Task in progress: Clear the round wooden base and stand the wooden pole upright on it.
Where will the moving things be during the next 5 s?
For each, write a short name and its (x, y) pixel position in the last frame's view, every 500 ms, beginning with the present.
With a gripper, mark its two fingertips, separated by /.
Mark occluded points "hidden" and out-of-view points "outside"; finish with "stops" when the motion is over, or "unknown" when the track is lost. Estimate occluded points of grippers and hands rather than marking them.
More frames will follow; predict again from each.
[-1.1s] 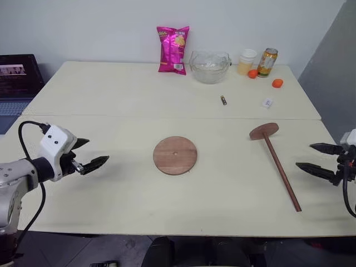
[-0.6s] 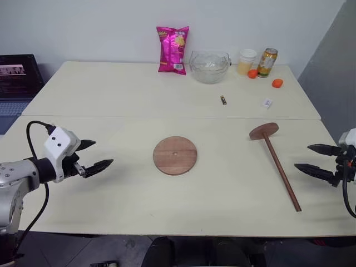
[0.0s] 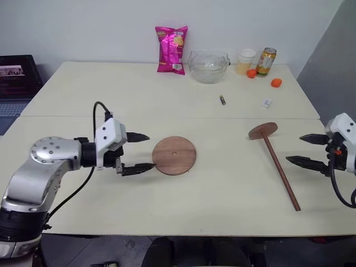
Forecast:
wooden pole with round disc top: (274, 156) (274, 156) (274, 156) (274, 156) (252, 135) (215, 101) (176, 78) (167, 90) (160, 100) (161, 102) (162, 104)
left gripper: (150, 139)/(157, 164) (177, 143)/(179, 171) (179, 147)/(182, 176) (180, 150)/(183, 180) (166, 151)/(171, 179) (143, 151)/(151, 177) (123, 151)/(135, 174) (130, 150)/(140, 173) (135, 150)/(144, 172) stops
right gripper: (299, 138)/(285, 157) (283, 150)/(265, 160) (281, 151)/(263, 160) (277, 156)/(266, 162) (250, 141)/(244, 146) (209, 115)/(204, 119) (169, 96)/(165, 101) (162, 106)/(158, 111) (157, 114)/(153, 119) (158, 114)/(154, 119) (159, 116)/(156, 121)

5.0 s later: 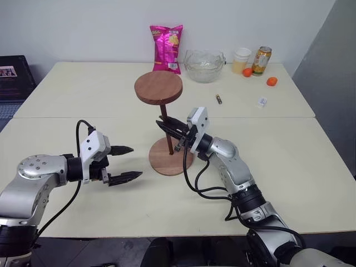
wooden pole with round disc top: (162, 104) (159, 107) (159, 107) (159, 108) (158, 108) (161, 112) (157, 112) (157, 115) (159, 115) (161, 113) (159, 108)
right gripper: (159, 116)/(156, 121) (157, 120)/(154, 125) (157, 119)/(153, 123) (157, 120)/(154, 124) (156, 120)/(153, 125) (158, 123)/(156, 129) (156, 124)/(152, 129) (155, 127)/(152, 132) (156, 127)/(153, 132) (164, 134)/(160, 141) (172, 144)/(166, 154)

